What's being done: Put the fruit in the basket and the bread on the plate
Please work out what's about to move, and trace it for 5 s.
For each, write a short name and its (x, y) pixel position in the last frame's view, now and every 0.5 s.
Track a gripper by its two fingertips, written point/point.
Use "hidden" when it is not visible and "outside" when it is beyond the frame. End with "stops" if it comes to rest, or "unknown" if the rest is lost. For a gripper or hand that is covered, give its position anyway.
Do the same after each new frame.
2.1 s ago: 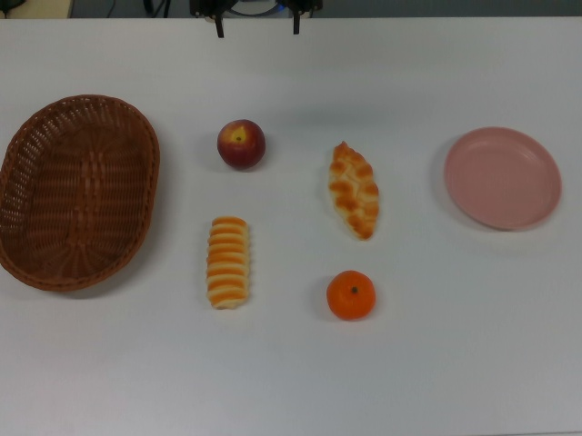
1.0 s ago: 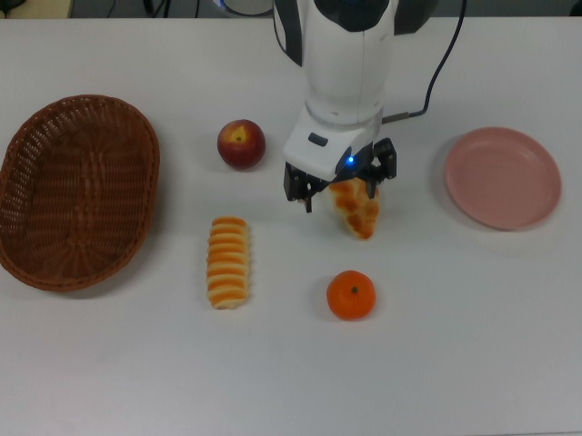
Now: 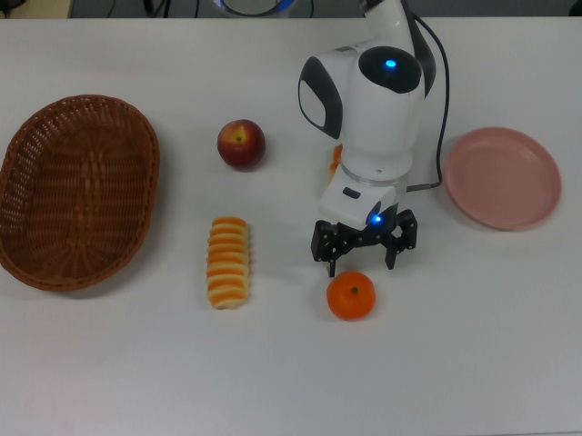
orange: (351, 295) (356, 296) (358, 298) (300, 276) (198, 235) (87, 197) (86, 197) (91, 202) stops
ridged bread roll: (228, 263) (228, 263) (228, 263) (228, 263) (228, 263) (228, 263) (228, 263) (228, 263) (228, 263) (228, 263) (247, 262)
gripper: (332, 274)/(387, 267) (327, 295)/(381, 289) (338, 302)/(383, 298) (316, 303)/(367, 308) (174, 226)/(227, 244) (54, 182)/(102, 202) (65, 188)/(109, 205) (62, 192)/(118, 205) (157, 216)/(215, 220) (198, 234)/(252, 235) (211, 239)/(239, 240)

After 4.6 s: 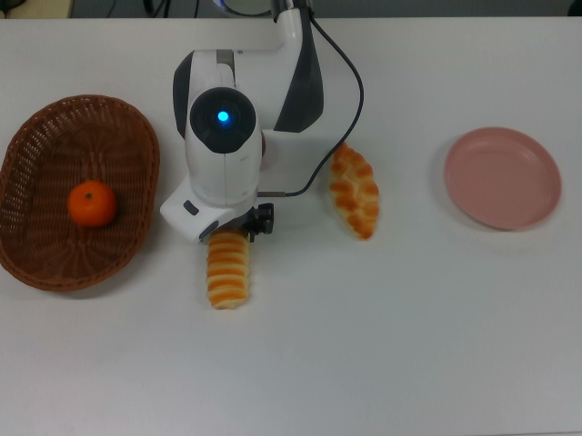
ridged bread roll: (228, 263) (254, 262) (326, 241) (443, 196) (493, 176) (483, 181) stops
gripper: (200, 237)/(249, 238) (217, 239)/(238, 241) (308, 218)/(331, 219) (429, 170)/(450, 167) (475, 149)/(495, 144) (460, 156)/(499, 146) (420, 145)/(470, 142) (275, 133)/(327, 139) (235, 151)/(285, 146) (229, 159)/(276, 154) (211, 140)/(261, 136)

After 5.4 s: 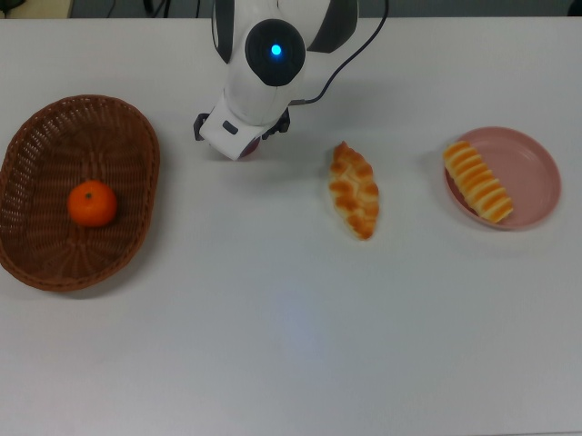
red apple: (238, 134) (238, 134) (177, 129) (99, 124) (73, 153) (86, 160) stops
pointed braided bread: (354, 191) (354, 191) (354, 191) (354, 191) (354, 191) (354, 191) (354, 191) (354, 191) (354, 191) (349, 193) (370, 181)
gripper: (213, 140)/(262, 136) (215, 139)/(259, 133) (188, 134)/(240, 132) (74, 117)/(130, 123) (49, 147)/(101, 155) (70, 141)/(130, 145) (262, 156)/(318, 147) (317, 165)/(366, 156) (321, 172)/(362, 164) (331, 170)/(347, 168) (344, 161)/(350, 161)

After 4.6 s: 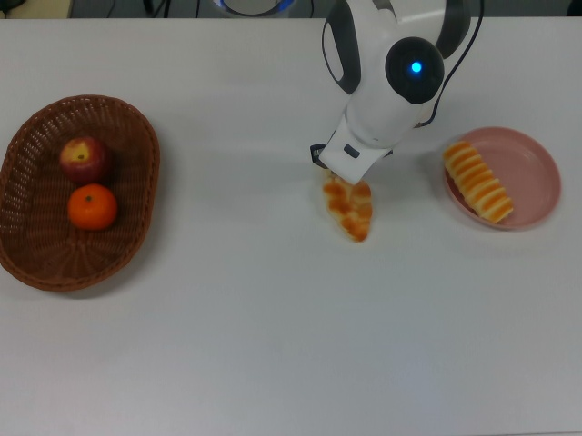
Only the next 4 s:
pointed braided bread: (347, 193) (376, 177) (462, 142) (476, 127) (471, 125) stops
pink plate: (503, 178) (503, 178) (503, 178) (503, 177) (499, 166) stops
gripper: (334, 169)/(345, 168) (354, 153)/(361, 153) (451, 110)/(458, 109) (495, 129)/(500, 126) (504, 149)/(517, 142) (484, 134)/(524, 121) (305, 53)/(372, 55) (208, 20)/(277, 24) (194, 22)/(263, 27)

